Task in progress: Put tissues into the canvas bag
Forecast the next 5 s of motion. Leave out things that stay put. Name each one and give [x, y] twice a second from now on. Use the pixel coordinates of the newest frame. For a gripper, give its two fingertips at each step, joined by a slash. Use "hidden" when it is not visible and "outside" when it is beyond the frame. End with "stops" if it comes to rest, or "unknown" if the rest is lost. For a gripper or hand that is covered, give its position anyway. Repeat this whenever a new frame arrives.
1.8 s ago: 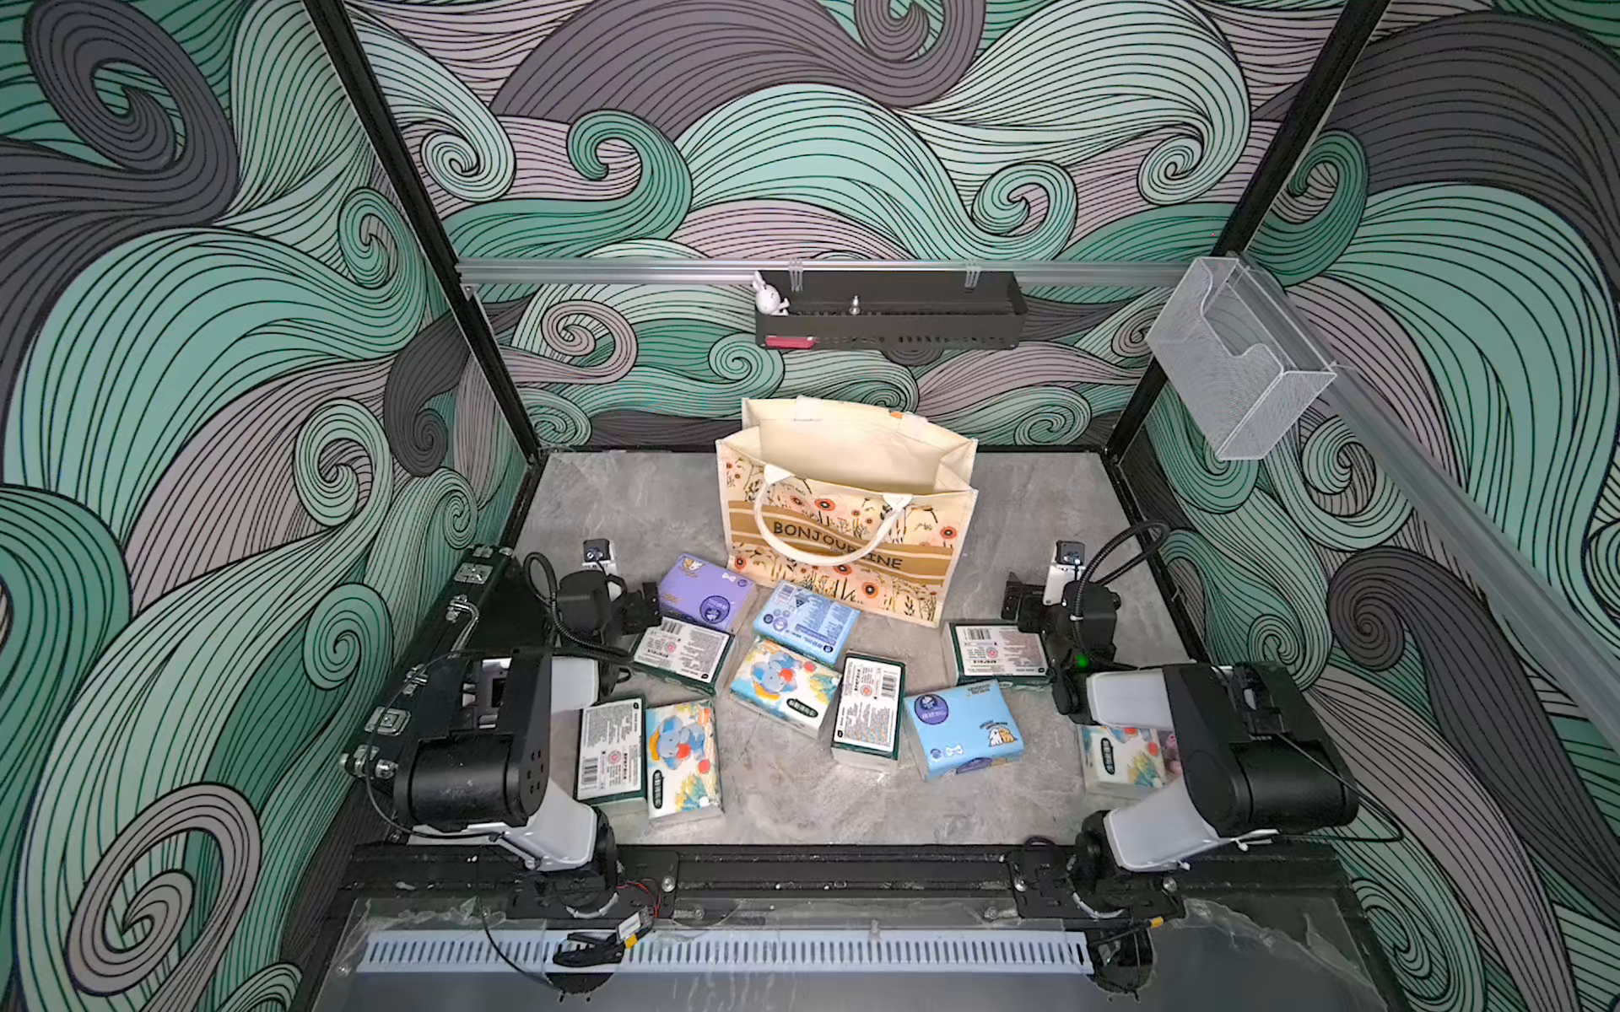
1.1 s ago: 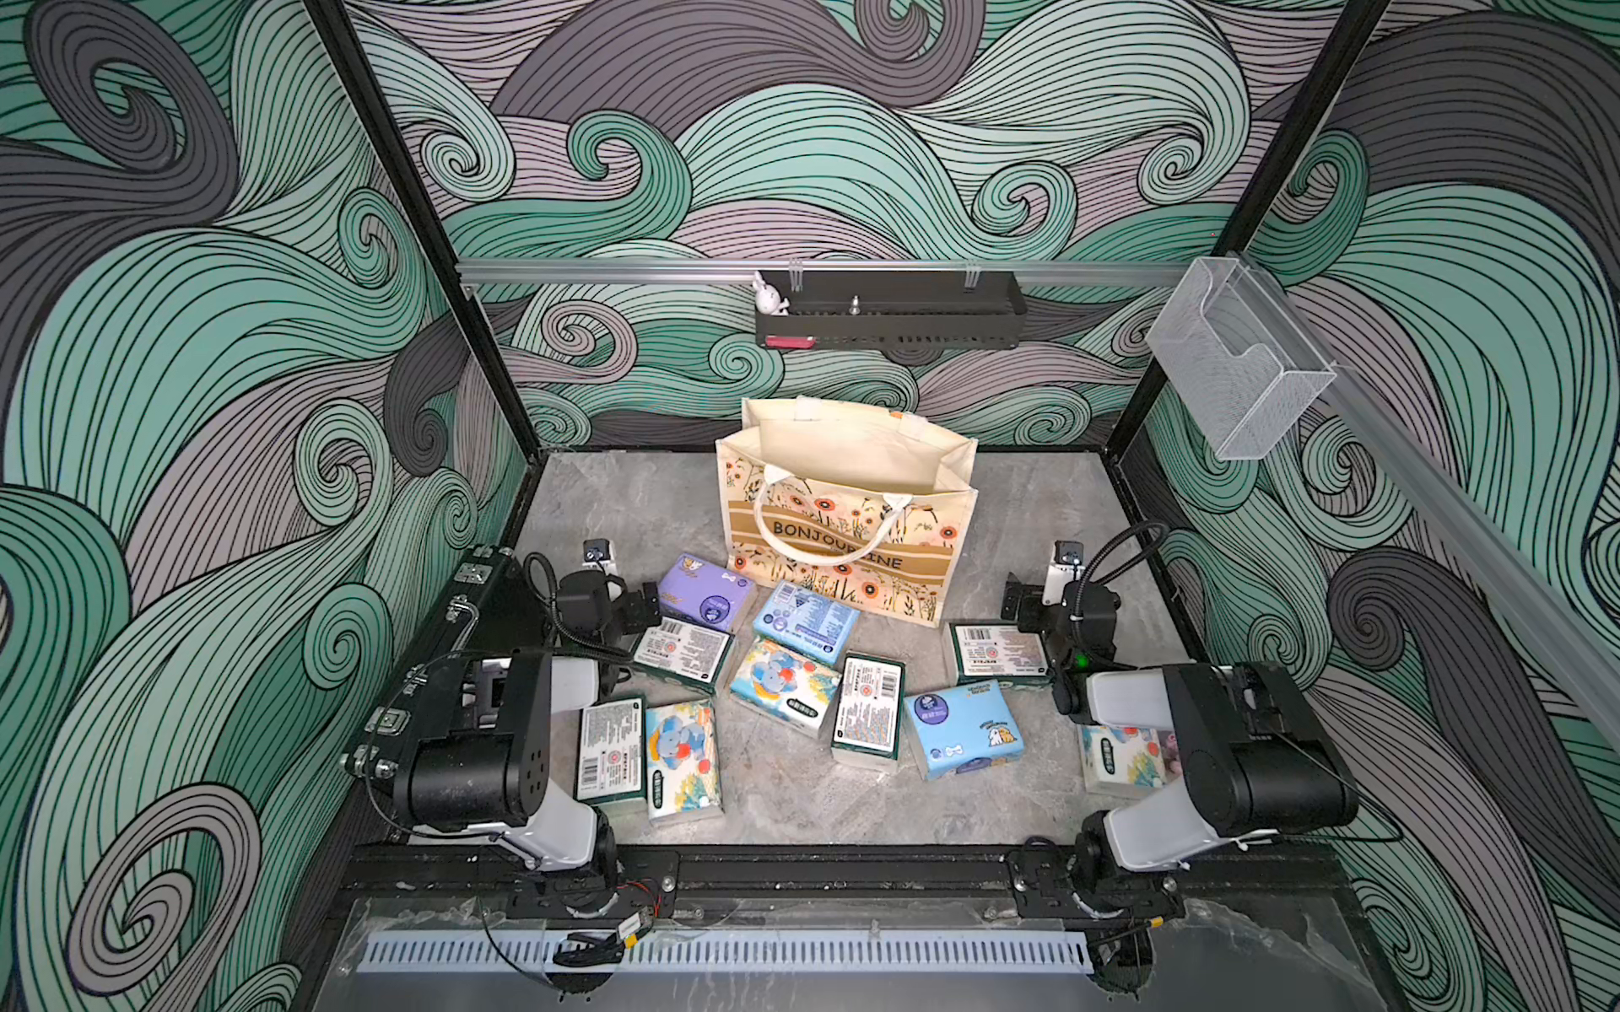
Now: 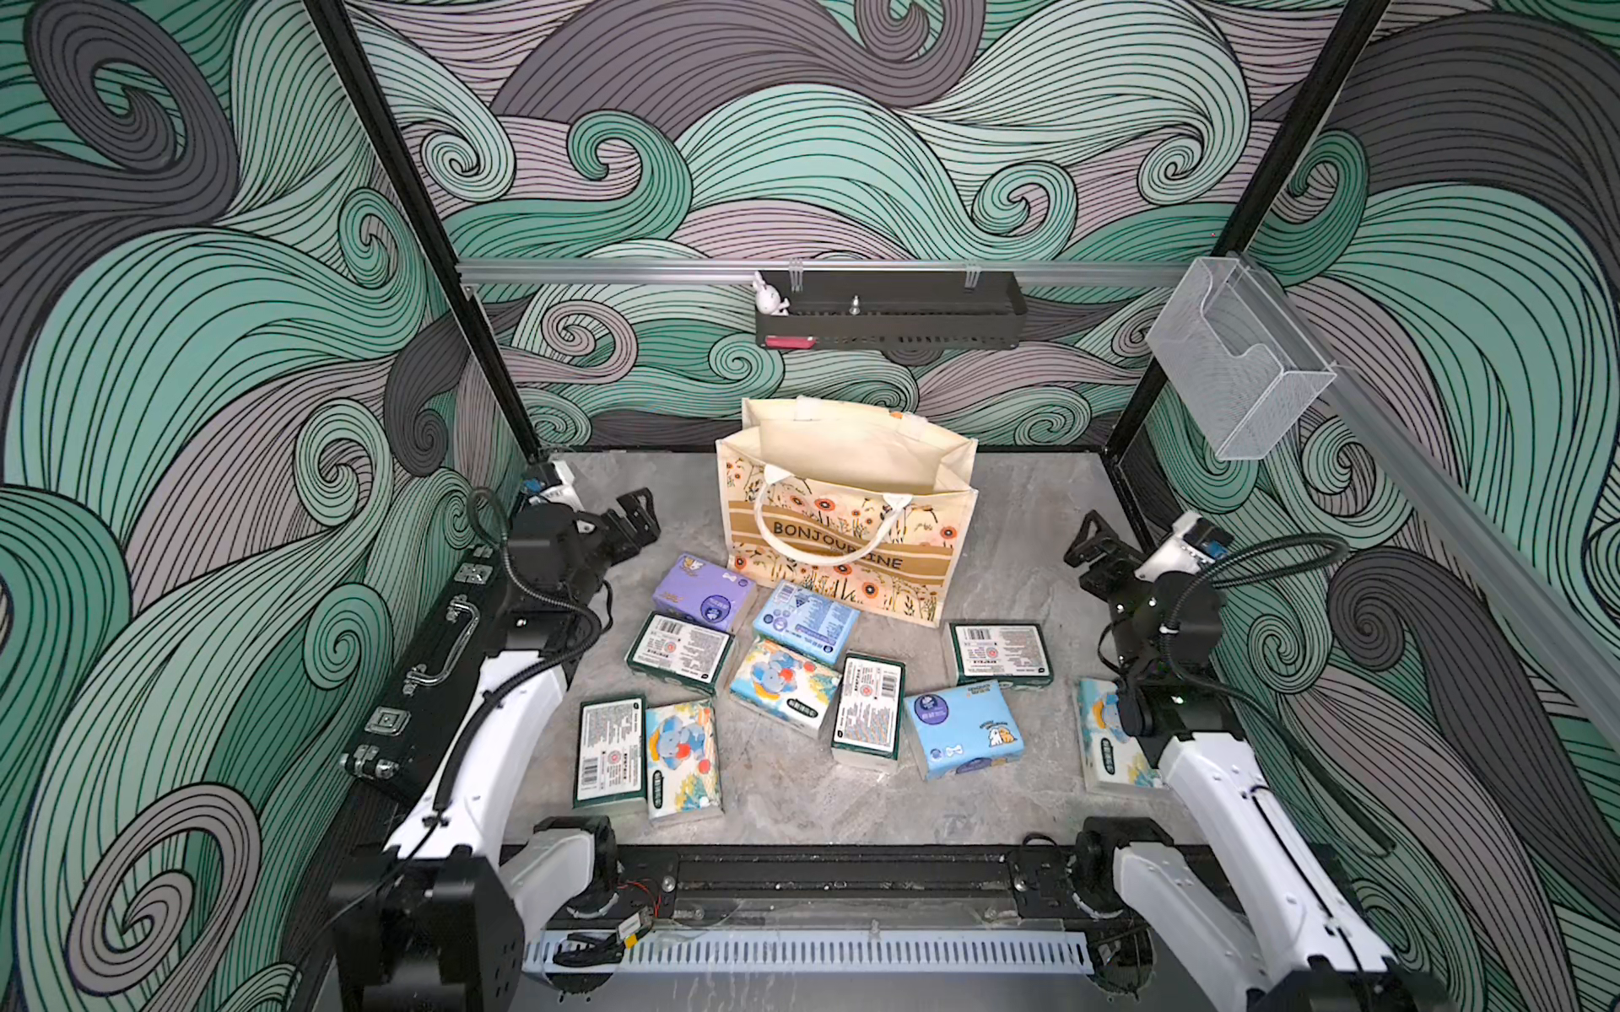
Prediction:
multicoloured tissue pack: [681, 759] [681, 759] [681, 759] [681, 759] [690, 755] [702, 750] [714, 748] [725, 758] [734, 765] [741, 765] [764, 722]
robot's left gripper: [594, 519]/[648, 493] [652, 579]/[709, 567] [658, 683]/[711, 654] [652, 782]/[703, 737] [665, 783]/[710, 741] [678, 766]/[695, 752] [691, 765]/[692, 763] [701, 775]/[703, 774] [709, 786]/[711, 785] [707, 787]/[709, 786] [693, 771]/[737, 745]
robot's right gripper: [1086, 515]/[1144, 548] [932, 659]/[991, 651] [896, 761]/[949, 746] [811, 770]/[864, 756] [809, 754]/[861, 746] [796, 762]/[844, 746] [725, 741]/[775, 727] [718, 748]/[768, 736] [736, 761]/[785, 751] [728, 768]/[760, 763] [758, 760]/[781, 752]

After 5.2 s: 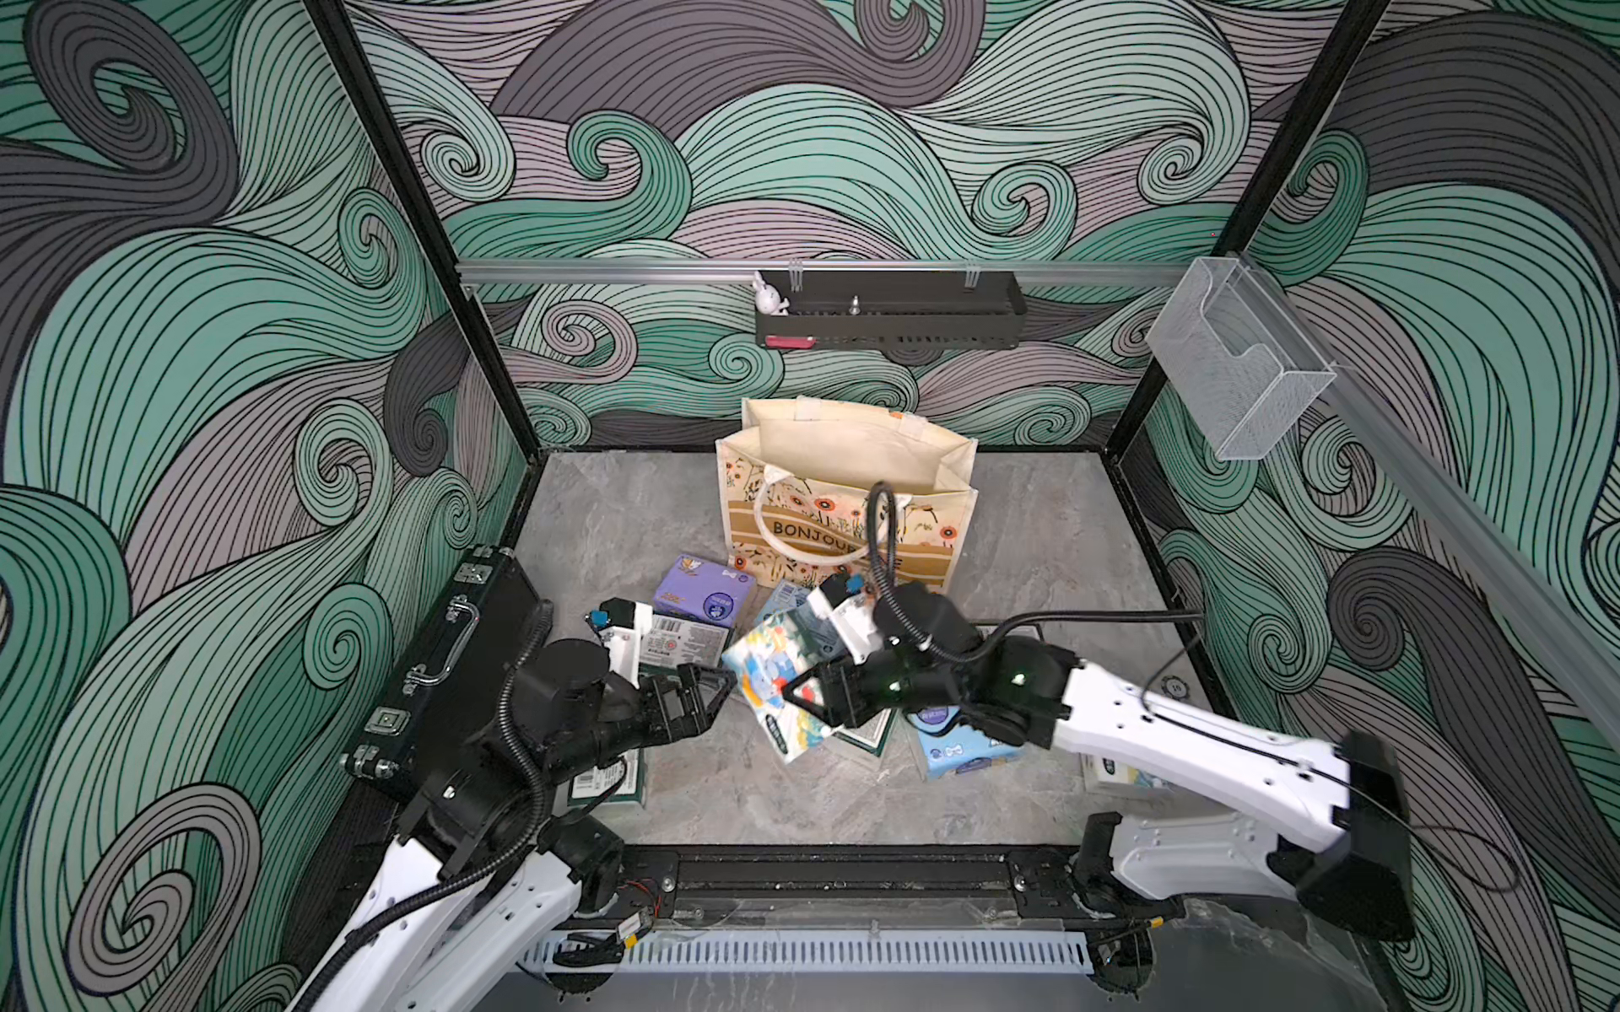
multicoloured tissue pack: [782, 683] [878, 445] [802, 367] hidden hidden hidden hidden hidden hidden hidden hidden
robot's left gripper: [683, 689]/[735, 677] [668, 660]/[731, 670] [670, 663]/[728, 682] [666, 662]/[723, 680] [662, 660]/[722, 678] [661, 658]/[726, 660] [741, 702]/[784, 693] [624, 716]/[681, 689] [575, 744]/[629, 713] [635, 755]/[680, 728] [697, 748]/[737, 721]
robot's right gripper: [784, 693]/[807, 681] [880, 460]/[907, 444] [808, 388]/[829, 368] [783, 411]/[822, 380] [848, 417]/[898, 383] [879, 665]/[926, 647] [953, 703]/[1013, 713] [980, 724]/[1043, 742] [968, 721]/[1028, 735] [949, 717]/[1002, 727] [923, 719]/[973, 724]

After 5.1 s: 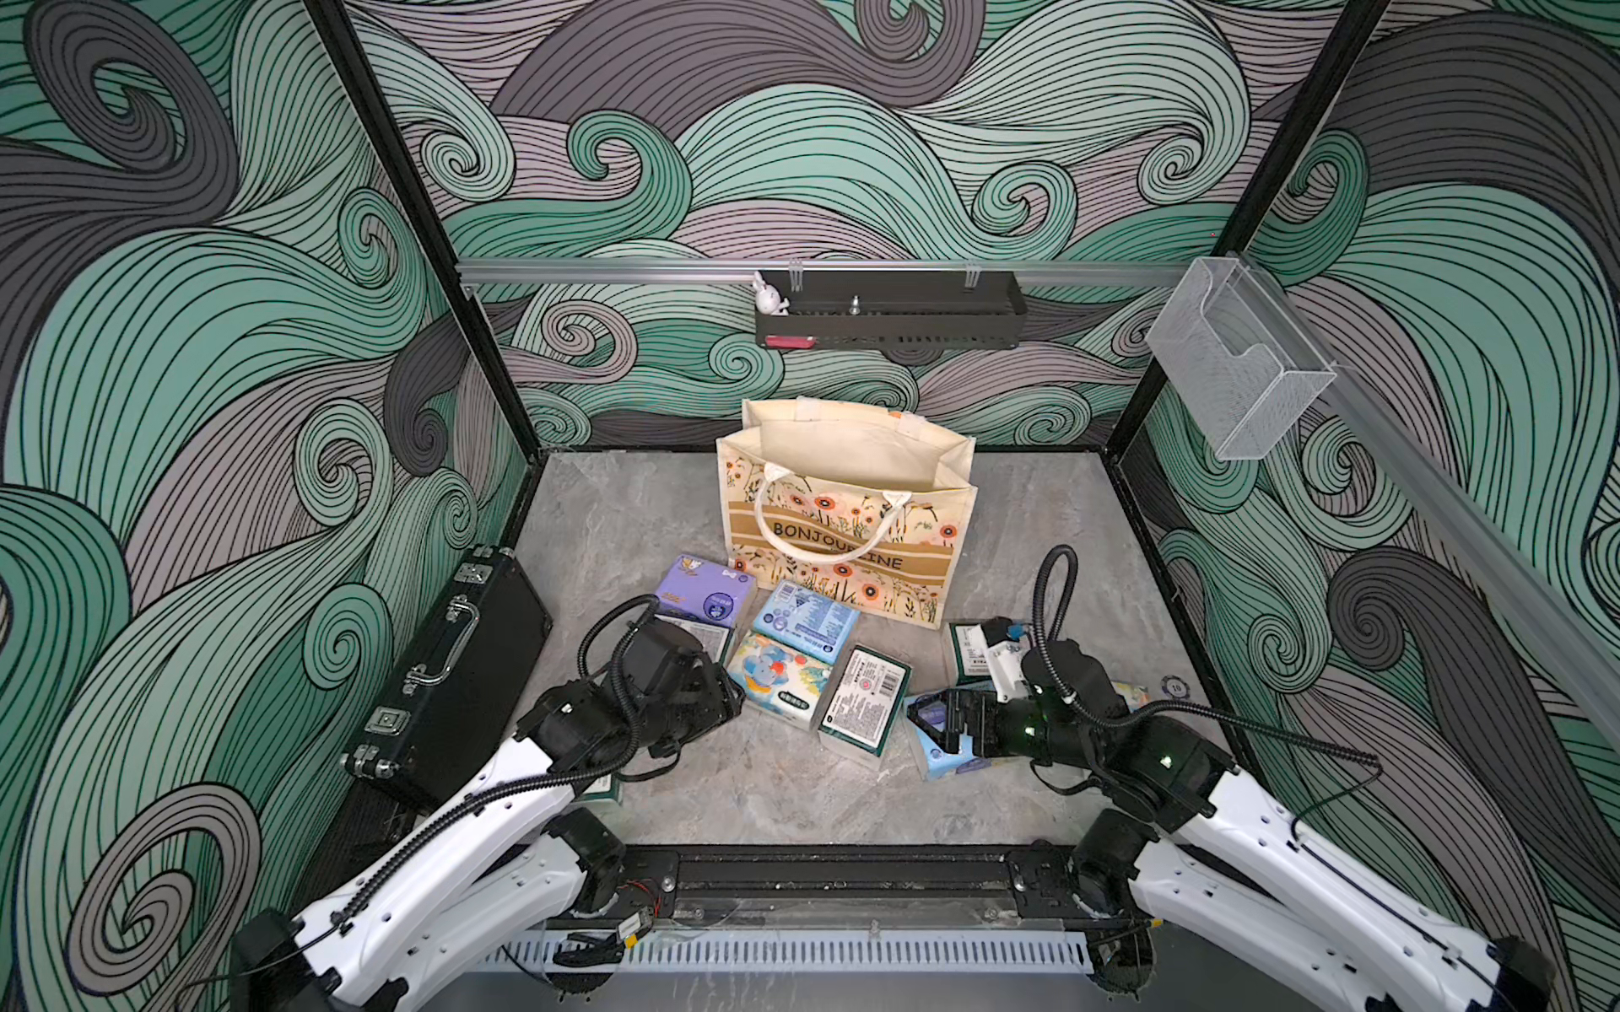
green tissue pack with white label: [587, 754] [589, 753] [595, 752] [640, 734] [676, 739] [681, 744] [681, 744] [684, 744] [688, 744] [689, 744] [705, 726]
robot's left gripper: [700, 719]/[741, 694] [585, 722]/[645, 690] [572, 767]/[624, 732] [644, 744]/[683, 706] [685, 762]/[722, 721] [633, 756]/[665, 732] [632, 768]/[664, 744] [660, 758]/[662, 757] [667, 766]/[668, 765] [664, 771]/[665, 770] [644, 786]/[691, 740]
robot's right gripper: [909, 712]/[957, 713] [842, 716]/[888, 705] [853, 717]/[898, 704] [857, 721]/[902, 708] [831, 726]/[879, 714] [763, 745]/[810, 735] [721, 731]/[767, 730] [688, 723]/[736, 727] [678, 730]/[720, 735] [683, 735]/[706, 737] [699, 731]/[719, 728]

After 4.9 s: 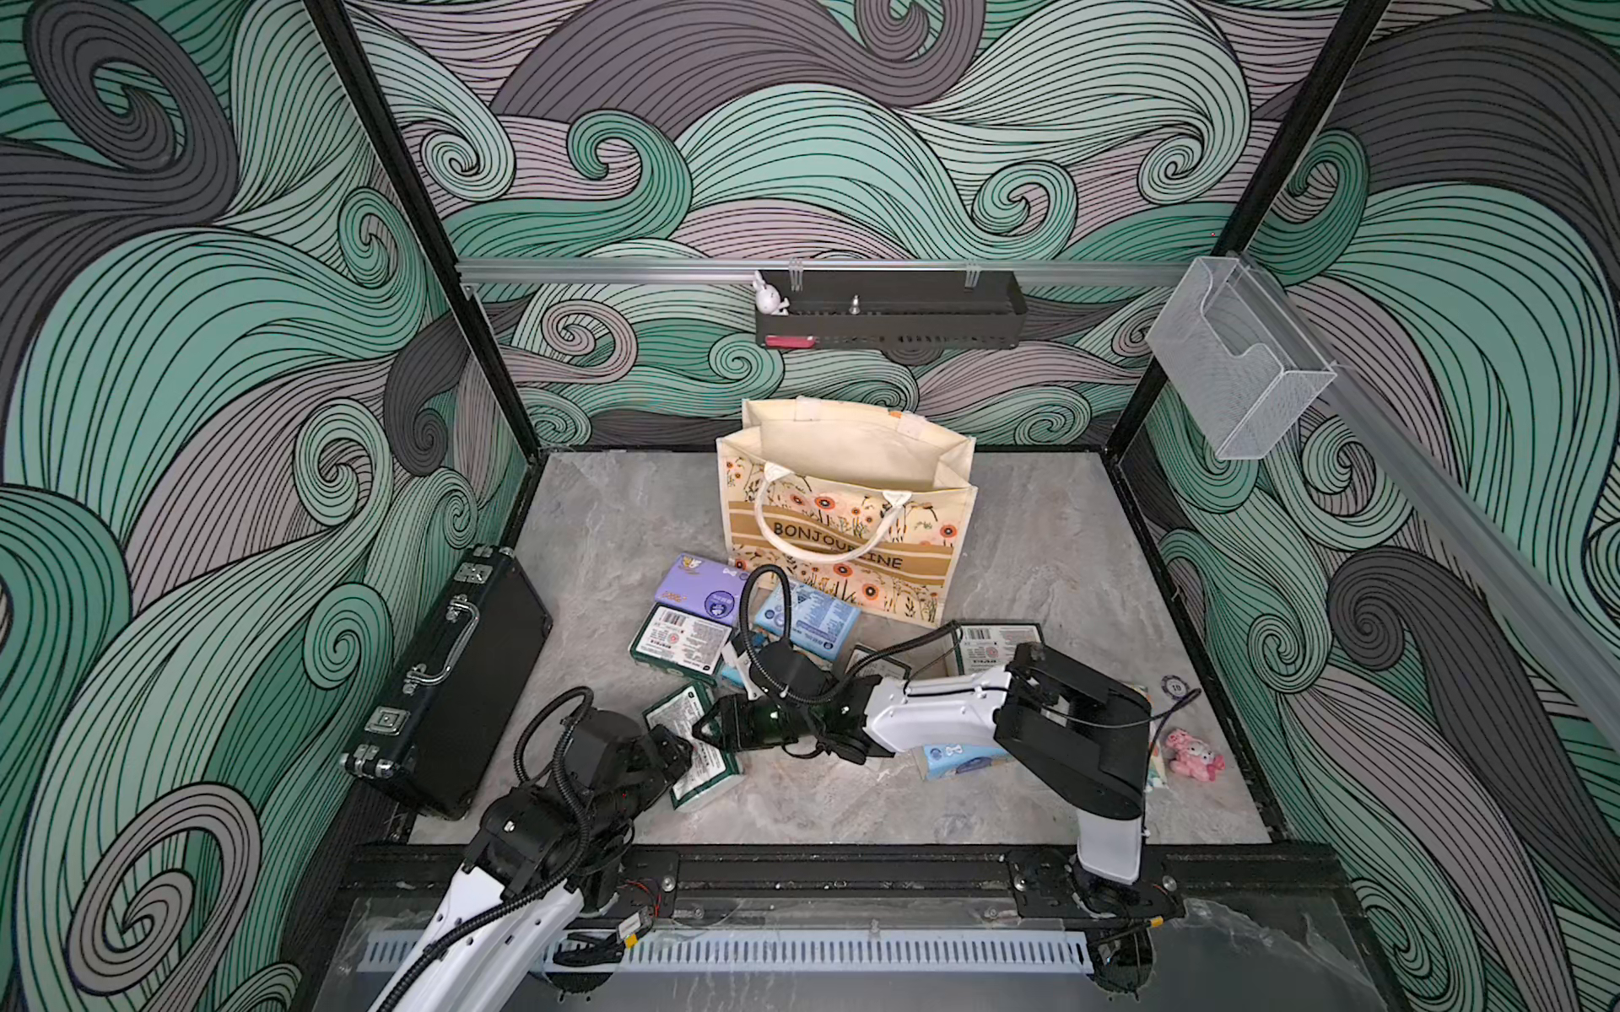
green tissue pack with white label: [691, 746] [759, 643] [862, 460] [856, 417] [845, 420] hidden hidden hidden hidden hidden hidden
robot's left gripper: [643, 798]/[690, 749] [580, 673]/[642, 669] [619, 689]/[681, 700] [637, 687]/[695, 703] [642, 688]/[699, 706] [643, 689]/[700, 706] [678, 684]/[736, 694] [727, 696]/[773, 697] [763, 720]/[805, 716] [826, 756]/[827, 756] [854, 749]/[856, 749]
robot's right gripper: [693, 733]/[713, 732] [768, 633]/[783, 626] [891, 427]/[917, 413] [868, 423]/[890, 405] [854, 440]/[880, 407] [855, 455]/[903, 406] [933, 639]/[989, 608] [976, 721]/[1034, 735] [963, 696]/[1023, 715] [940, 702]/[992, 715] [941, 704]/[993, 717]

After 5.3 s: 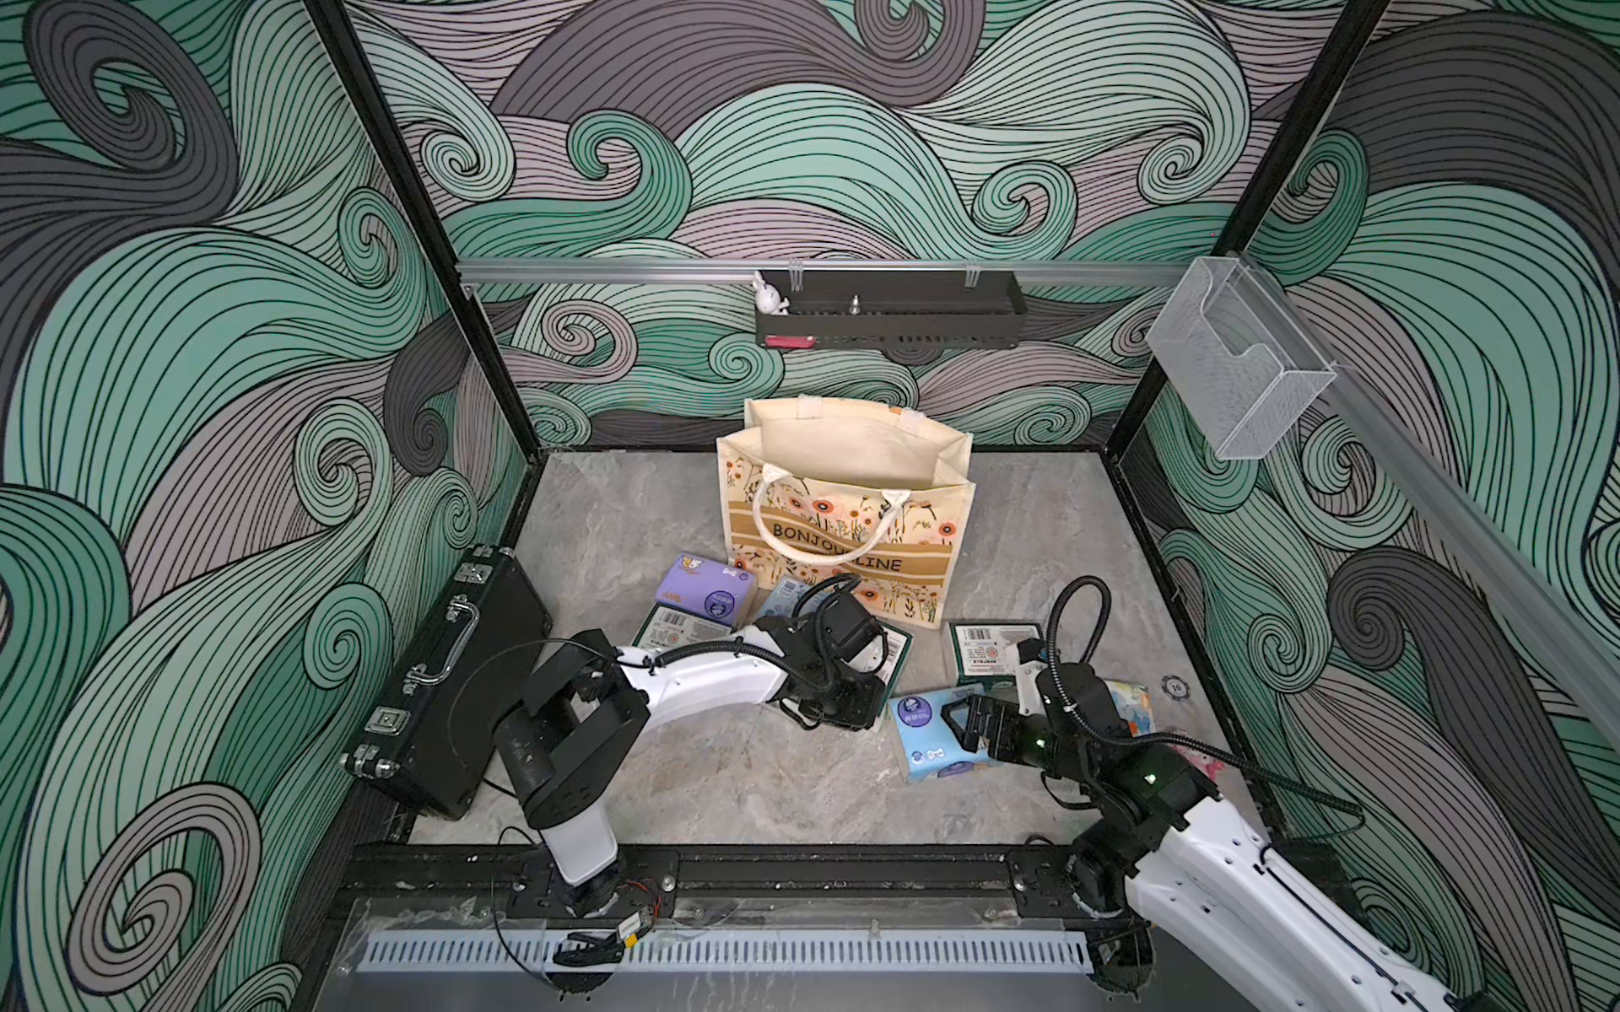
light blue tissue pack: [947, 729] [946, 735] [945, 741] [935, 748] [888, 758] [843, 765] [824, 769] stops
robot's left gripper: [869, 722]/[871, 722] [873, 712]/[874, 713] [895, 753]/[897, 754] [896, 778]/[898, 779] [852, 787]/[853, 787] [782, 796]/[784, 797] [726, 783]/[764, 785] [745, 774]/[787, 775] [745, 777]/[800, 777] [754, 788]/[778, 788] [765, 792]/[775, 792]
robot's right gripper: [943, 712]/[995, 723] [946, 724]/[998, 735] [943, 729]/[994, 739] [941, 740]/[990, 749] [899, 786]/[948, 783] [829, 798]/[881, 783] [842, 757]/[889, 752] [872, 752]/[918, 756] [855, 760]/[900, 768] [848, 757]/[890, 765] [847, 768]/[889, 775]

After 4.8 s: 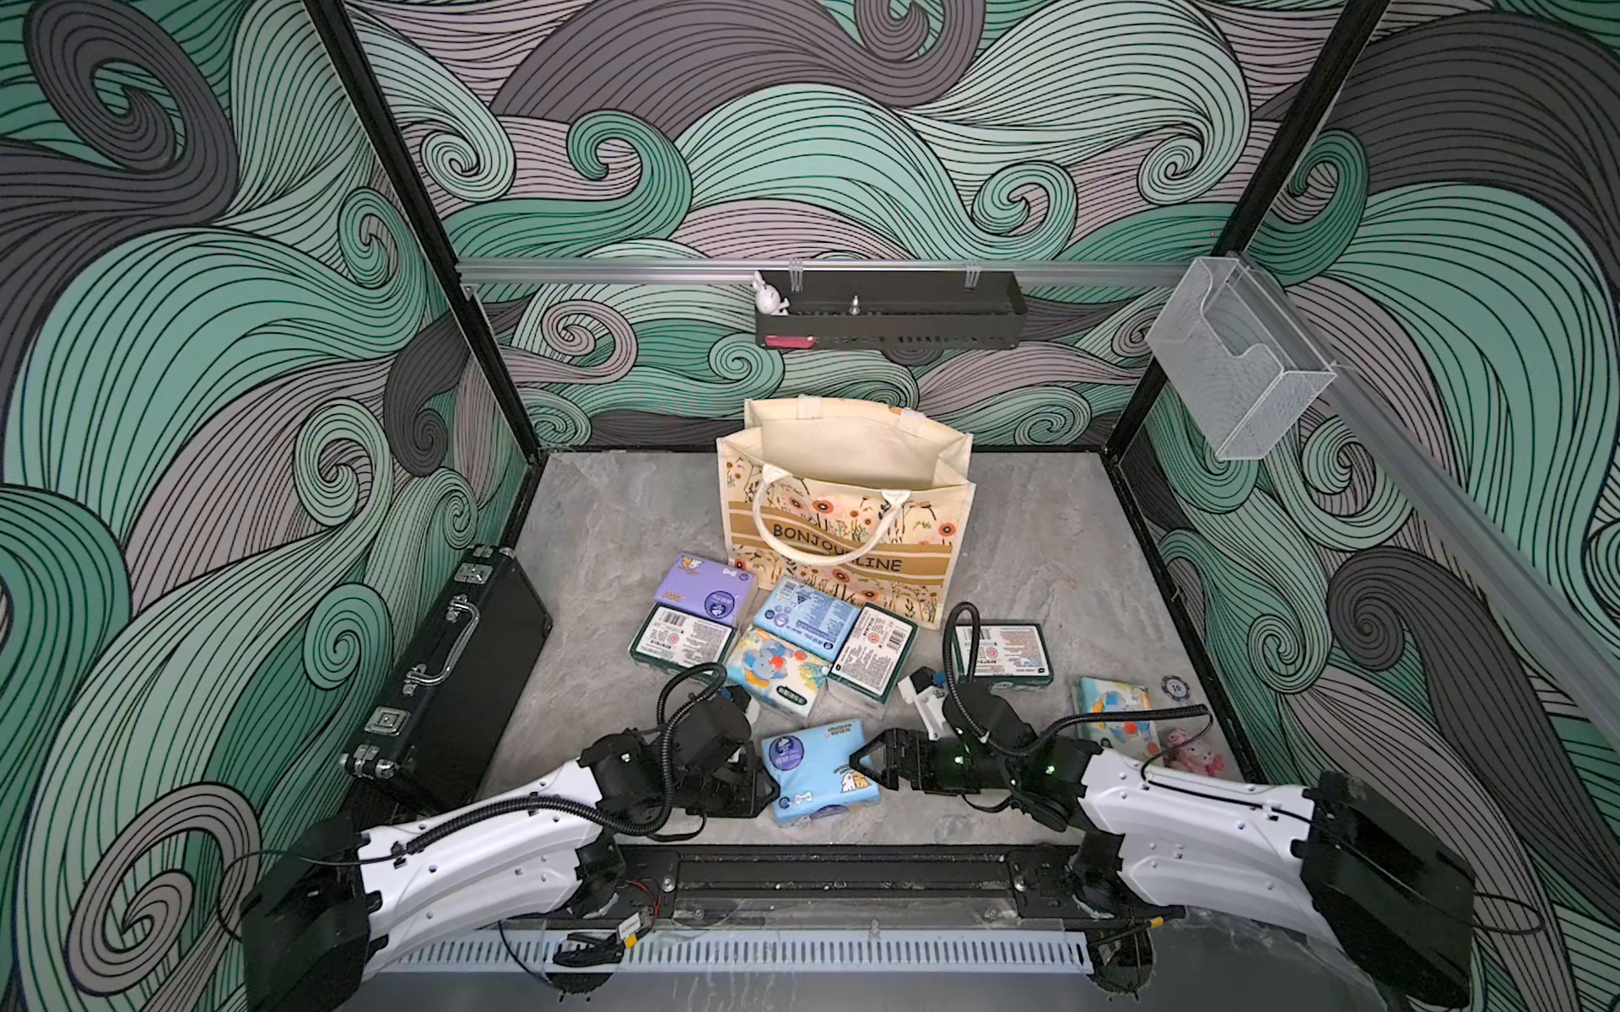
light blue tissue pack: [820, 772] [818, 772] [815, 772] [820, 774] [858, 659] [896, 544] [905, 436] [921, 443] [910, 455] [863, 472] [843, 482]
robot's left gripper: [763, 792]/[776, 792] [764, 793]/[772, 792] [748, 798]/[757, 797] [730, 716]/[785, 725] [691, 688]/[751, 708] [702, 695]/[759, 718] stops
robot's right gripper: [851, 762]/[892, 769] [829, 764]/[867, 772] [816, 759]/[845, 769] [830, 761]/[850, 765] [861, 706]/[876, 701] [912, 544]/[933, 533] [913, 416]/[938, 413] [924, 437]/[949, 433] [915, 456]/[943, 446] [888, 466]/[942, 442] [946, 526]/[1008, 507]

